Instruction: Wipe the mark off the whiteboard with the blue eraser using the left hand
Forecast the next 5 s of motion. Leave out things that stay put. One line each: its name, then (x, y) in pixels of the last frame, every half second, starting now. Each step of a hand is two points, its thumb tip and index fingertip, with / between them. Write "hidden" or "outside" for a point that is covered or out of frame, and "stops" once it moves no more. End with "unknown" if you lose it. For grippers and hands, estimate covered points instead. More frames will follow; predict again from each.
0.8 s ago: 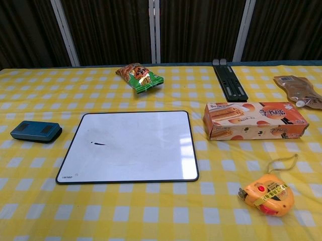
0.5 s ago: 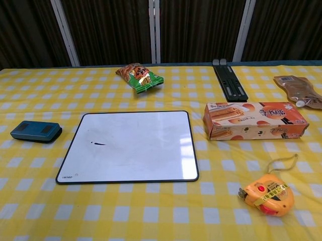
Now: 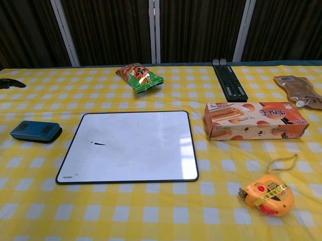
blue whiteboard eraser: (36, 132) (36, 132) (40, 127) (74, 126) (102, 135) (108, 150) (101, 145) (86, 127) (46, 119) (35, 131) (35, 135)
left robot hand: (0, 131)/(25, 86) (17, 138)/(40, 107) (28, 136)/(47, 115) (61, 134)/(78, 116) (90, 142)/(108, 125) (97, 157)/(115, 140) (91, 153)/(106, 136) (77, 136)/(89, 118) (38, 129)/(50, 110) (18, 125)/(39, 85) outside

